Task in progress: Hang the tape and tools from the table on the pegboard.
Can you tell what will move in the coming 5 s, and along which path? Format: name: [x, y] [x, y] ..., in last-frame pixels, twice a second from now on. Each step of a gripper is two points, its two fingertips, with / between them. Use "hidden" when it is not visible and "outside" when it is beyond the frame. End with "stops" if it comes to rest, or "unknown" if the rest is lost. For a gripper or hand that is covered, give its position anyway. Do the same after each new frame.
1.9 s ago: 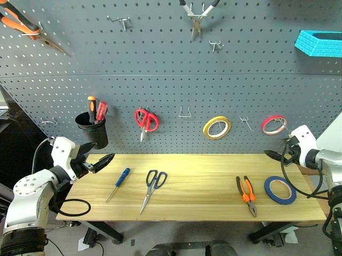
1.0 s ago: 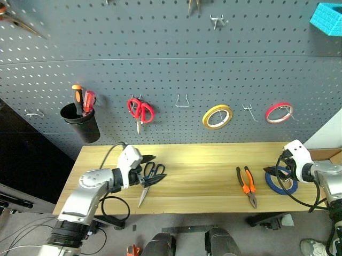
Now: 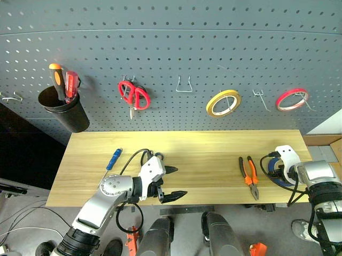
blue tape roll: [284, 171] [274, 145] [263, 118] [253, 104] [247, 101] [241, 99] [241, 98] [244, 99] [243, 98] [248, 99] [250, 102]
orange and black pliers: [250, 177] [246, 173] [242, 170] [241, 169] [242, 169] [242, 169] [241, 168] [242, 169] [216, 107] [186, 61] [172, 43]
blue-handled scissors: [149, 172] [145, 172] [142, 172] [141, 172] [141, 171] [142, 171] [141, 171] [142, 170] [141, 171] [144, 169] [146, 169]
blue screwdriver: [111, 167] [106, 170] [102, 173] [101, 173] [102, 172] [103, 171] [102, 171] [103, 170] hidden hidden hidden
left gripper: [178, 169]/[188, 192] [184, 150]/[194, 172] [189, 132]/[201, 152] [188, 129]/[200, 149] [184, 140]/[195, 161] [180, 151]/[190, 173] [180, 153]/[190, 176] [179, 151]/[189, 173] [155, 117]/[173, 134] [129, 105]/[156, 118] [119, 103]/[148, 114]
right gripper: [269, 173]/[280, 168] [257, 152]/[267, 147] [246, 131]/[255, 126] [238, 127]/[247, 122] [237, 144]/[250, 139] [236, 162]/[253, 156] [235, 170]/[251, 168] [239, 173]/[247, 172] [211, 123]/[222, 114] [178, 77]/[192, 69] [163, 54]/[179, 46]

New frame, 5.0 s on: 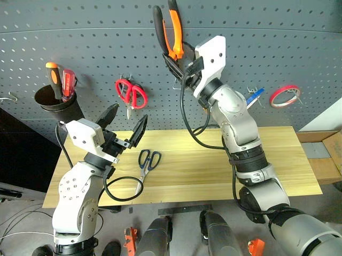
orange and black pliers: [172, 43] [169, 68] [182, 73] [185, 76] [186, 76] [185, 76] [189, 76] stops
blue-handled scissors: [146, 169] [145, 169] [147, 169] [145, 170] [146, 169] [146, 168] [142, 145] [130, 113] [134, 105] [134, 101] [137, 102]
left gripper: [119, 103]/[148, 114] [120, 104]/[150, 115] [125, 115]/[150, 125] [134, 162]/[148, 158] [136, 170]/[150, 173] [139, 173]/[145, 175] [137, 152]/[141, 153] [126, 124]/[131, 126] [131, 117]/[136, 119] [126, 116]/[137, 119] [97, 146]/[117, 146]
right gripper: [163, 54]/[179, 46] [165, 84]/[177, 76] [168, 101]/[189, 82] [194, 183]/[201, 160] [182, 180]/[190, 156] [182, 177]/[191, 153] [183, 160]/[192, 135] [177, 149]/[185, 124] [175, 146]/[183, 119] [173, 132]/[184, 106] [167, 150]/[177, 126]

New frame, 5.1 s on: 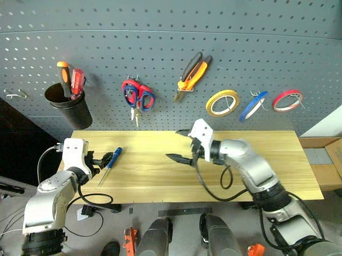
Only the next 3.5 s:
blue tape roll: [253, 106] [254, 107] [251, 106] [252, 108] [255, 112] [256, 114] [253, 114] [249, 113]
orange and black pliers: [192, 77] [192, 77] [189, 77] [191, 79] [196, 82] [199, 84] [195, 85] [191, 85]
blue screwdriver: [111, 165] [111, 165] [109, 166] [76, 122] [35, 66] [21, 33] hidden hidden
left gripper: [91, 153]/[112, 153] [96, 156]/[113, 155] [106, 162]/[119, 161] [73, 112]/[82, 112] [31, 49]/[38, 49] [18, 28]/[29, 27] [32, 54]/[54, 55] [45, 81]/[80, 83]
right gripper: [165, 155]/[175, 132] [162, 155]/[173, 134] [162, 153]/[176, 132] [156, 147]/[167, 122] [148, 139]/[156, 109] [139, 121]/[150, 88] [139, 112]/[152, 80] [139, 102]/[154, 71]

